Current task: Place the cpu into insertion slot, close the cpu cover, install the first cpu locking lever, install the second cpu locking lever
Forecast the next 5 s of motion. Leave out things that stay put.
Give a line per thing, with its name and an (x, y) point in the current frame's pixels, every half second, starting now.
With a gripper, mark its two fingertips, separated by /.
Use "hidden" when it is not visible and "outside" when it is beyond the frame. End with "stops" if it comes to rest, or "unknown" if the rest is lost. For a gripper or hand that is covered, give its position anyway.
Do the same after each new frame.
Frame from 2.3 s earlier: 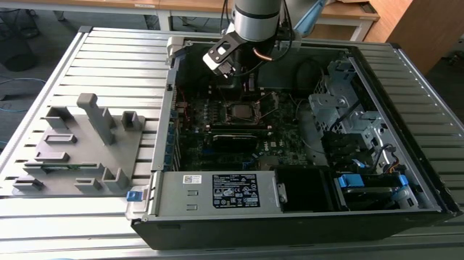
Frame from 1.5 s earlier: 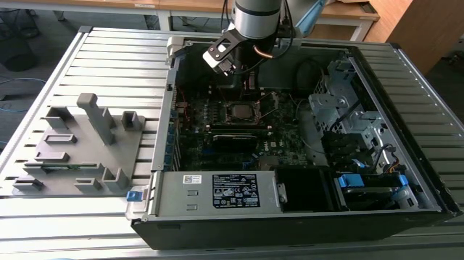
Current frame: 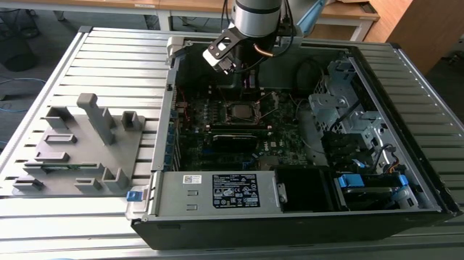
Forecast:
gripper: (248, 98)/(248, 98) (248, 98)/(248, 98) (248, 96)/(248, 96) (248, 96)/(248, 96) (248, 94)/(248, 94) (250, 94)/(250, 94) (253, 94)/(253, 94) (259, 94)/(259, 94) (262, 94)/(262, 94) stops

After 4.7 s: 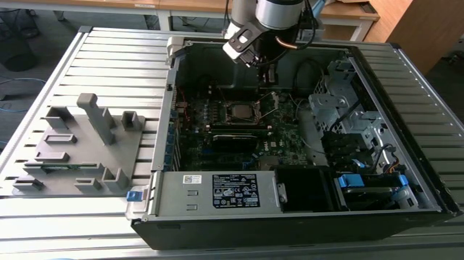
gripper: (263, 93)/(262, 93) (267, 93)/(267, 93) (272, 93)/(272, 92) (277, 92)/(277, 92) (282, 92)/(282, 92) (289, 92)/(289, 92) stops

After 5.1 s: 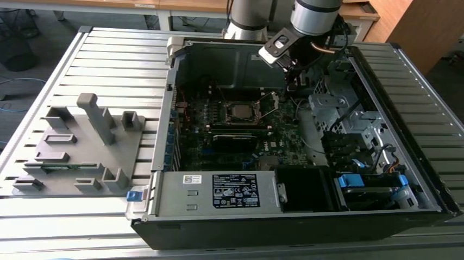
gripper: (288, 94)/(288, 94) (288, 94)/(288, 94) (288, 95)/(288, 95) (287, 97)/(287, 97) (287, 97)/(287, 97) (287, 99)/(287, 98) (287, 99)/(287, 99) (287, 99)/(287, 99) (287, 99)/(287, 99) (283, 100)/(283, 100) (276, 100)/(276, 100)

